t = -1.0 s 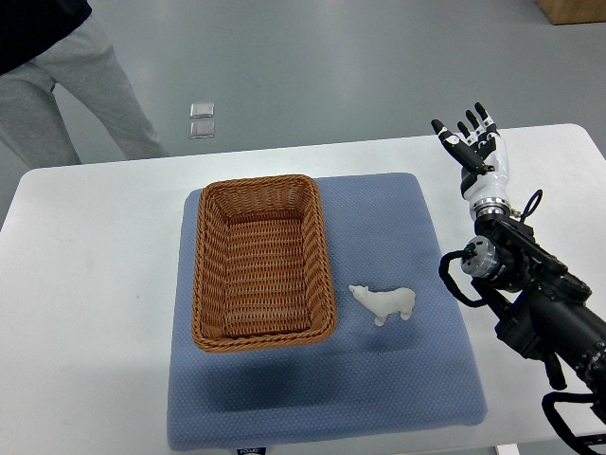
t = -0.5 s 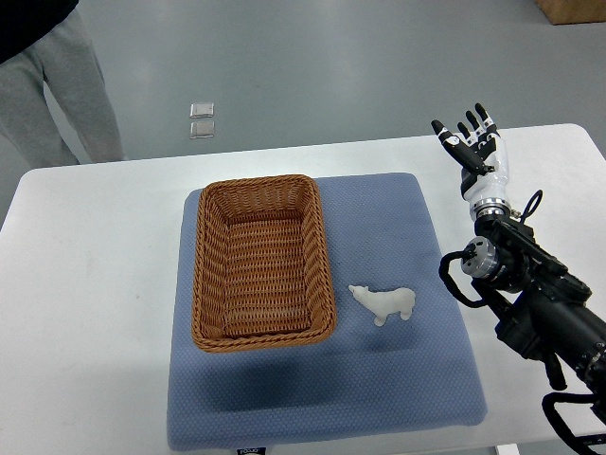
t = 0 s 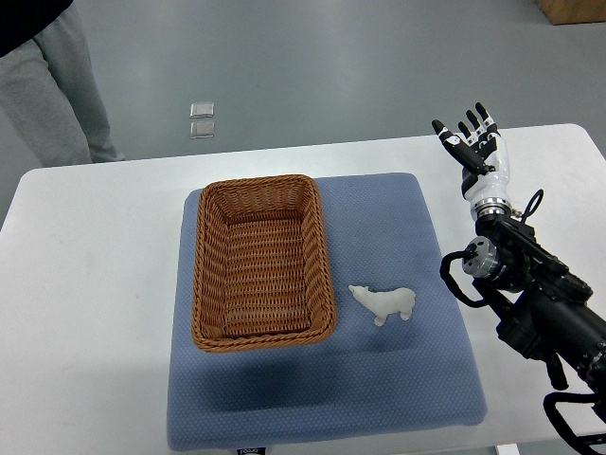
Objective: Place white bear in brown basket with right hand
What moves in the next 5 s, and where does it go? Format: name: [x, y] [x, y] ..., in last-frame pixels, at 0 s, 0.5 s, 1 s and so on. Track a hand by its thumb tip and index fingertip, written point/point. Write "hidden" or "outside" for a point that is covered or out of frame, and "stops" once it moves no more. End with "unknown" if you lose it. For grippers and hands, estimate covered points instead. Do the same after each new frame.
white and black robot hand: [435, 122]/[478, 104] [437, 119]/[481, 101] [436, 118]/[480, 99] [431, 125]/[464, 86] [425, 132]/[448, 73] [421, 156]/[424, 82] [423, 241]/[371, 175] [416, 292]/[352, 236] [400, 317]/[339, 263] [395, 320]/[343, 274] [392, 319]/[351, 283]

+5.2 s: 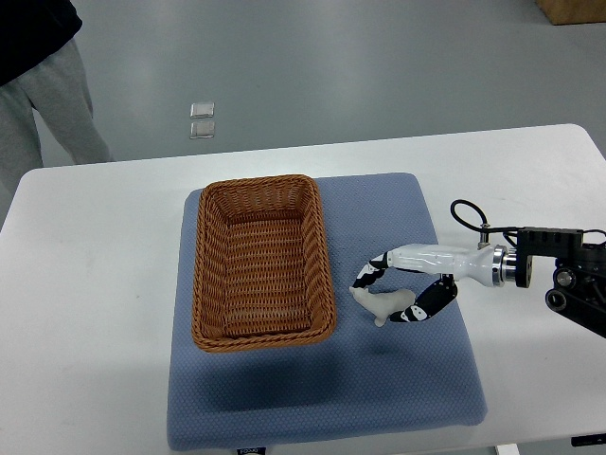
white toy bear: [383, 303] [380, 296] [385, 263] [351, 211] [272, 234] [242, 271] [249, 282] [250, 285] stops
white and black robot hand: [391, 318]/[354, 286] [391, 305]/[366, 287] [396, 272]/[372, 253] [362, 222]/[336, 203] [284, 245]/[257, 226] [256, 281]/[228, 264] [276, 263]/[256, 239] [310, 196]/[309, 156] [343, 129]/[361, 72] [375, 124]/[404, 84] [401, 132]/[436, 112]

